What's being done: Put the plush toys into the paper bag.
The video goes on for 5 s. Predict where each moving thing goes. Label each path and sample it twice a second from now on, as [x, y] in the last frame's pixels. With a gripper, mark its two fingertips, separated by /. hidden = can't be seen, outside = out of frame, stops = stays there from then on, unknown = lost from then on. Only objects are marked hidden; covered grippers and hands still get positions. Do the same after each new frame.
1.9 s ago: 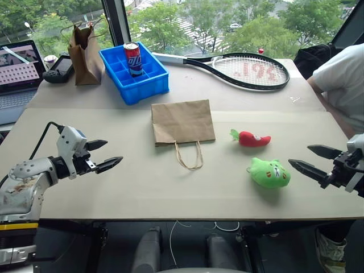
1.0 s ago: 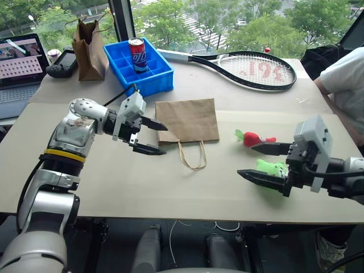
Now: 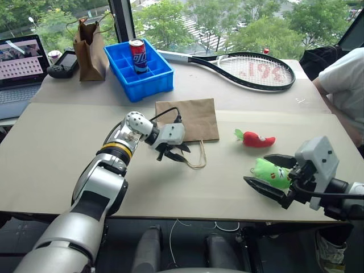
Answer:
brown paper bag: [187, 123] [189, 125] [193, 133] [192, 135] [190, 131] [190, 130] [190, 128] [192, 129] [193, 130] stops
green plush cat: [271, 173] [271, 173] [271, 173] [271, 173] [271, 173] [271, 173] [271, 173] [269, 171] [257, 159] [245, 148] [216, 145]
left gripper: [187, 161]/[191, 152] [193, 136]/[194, 134] [207, 127]/[207, 124] [211, 113]/[210, 110] [205, 77]/[204, 75] [208, 85]/[206, 82] [211, 92]/[209, 90] [216, 100]/[215, 97] [219, 106]/[218, 104] [221, 113]/[220, 111] [224, 115]/[223, 112]
right gripper: [243, 177]/[263, 157] [230, 183]/[248, 165] [208, 162]/[215, 155] [197, 152]/[203, 149] [191, 155]/[202, 148] [195, 150]/[207, 143] [199, 145]/[213, 138] [211, 141]/[228, 131] [223, 144]/[235, 136] [236, 146]/[243, 141] [214, 147]/[220, 142]

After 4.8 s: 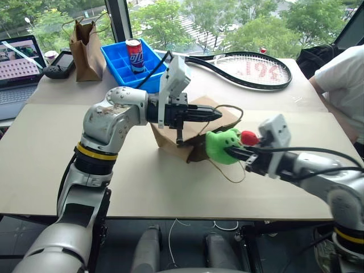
brown paper bag: [196, 131] [195, 131] [194, 133] [193, 135] [192, 133] [192, 131] [192, 130] [189, 127] [187, 126] [186, 126] [183, 125]
green plush cat: [224, 147] [203, 143] [194, 142] [193, 142] [192, 141] [193, 139] [193, 137] hidden hidden hidden [183, 129]
red plush chili pepper: [253, 138] [253, 138] [253, 138] [253, 138] [253, 138] [241, 142] [221, 145] [199, 141] [196, 142] [197, 144] [195, 145]
left gripper: [222, 115]/[221, 113] [226, 114]/[225, 112] [225, 114]/[224, 112] [220, 113]/[219, 111] [216, 109]/[214, 107] [216, 105]/[215, 102] [219, 102]/[218, 99] [220, 102]/[219, 100] [216, 96]/[215, 94] [212, 89]/[210, 87] [208, 84]/[207, 82]
right gripper: [224, 150]/[229, 145] [199, 144]/[205, 139] [208, 144]/[217, 137] [238, 147]/[253, 139] [251, 138]/[257, 135] [239, 140]/[242, 138] [219, 140]/[223, 137] [196, 134]/[200, 131] [207, 136]/[215, 133] [225, 140]/[239, 136] [232, 147]/[247, 143]

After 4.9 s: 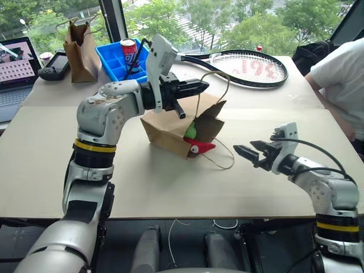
brown paper bag: [183, 126] [183, 123] [188, 122] [188, 134] [186, 139] [189, 140] [190, 140] [190, 140] [188, 140] [187, 140] [196, 145]
green plush cat: [183, 129] [182, 128] [182, 127] hidden [182, 145] [182, 145] [183, 145] [184, 145] hidden hidden hidden
red plush chili pepper: [196, 146] [192, 144] [188, 134] [172, 128] [168, 139] [173, 143] [174, 142] [176, 142] hidden hidden hidden
left gripper: [209, 85]/[208, 82] [205, 82]/[203, 79] [193, 75]/[192, 73] [173, 71]/[172, 69] [173, 79]/[171, 76] [162, 100]/[158, 91] [141, 128]/[135, 111] [152, 142]/[147, 122] [163, 144]/[158, 122] [169, 140]/[164, 125] [176, 136]/[174, 134]
right gripper: [233, 146]/[250, 142] [226, 148]/[236, 145] [219, 137]/[223, 135] [215, 116]/[218, 114] [214, 122]/[217, 120] [219, 142]/[222, 139] [228, 172]/[231, 167] [196, 156]/[199, 154] [181, 142]/[184, 140] [184, 141]/[187, 139] [227, 155]/[230, 152]

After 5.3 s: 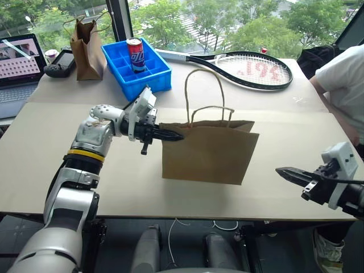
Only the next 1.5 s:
left gripper: [184, 138]/[183, 136] [182, 138]/[180, 123] [158, 148]/[148, 133] [136, 163]/[118, 150]
right gripper: [275, 170]/[279, 168] [271, 162]/[274, 160] [268, 159]/[277, 153] [265, 160]/[283, 146]

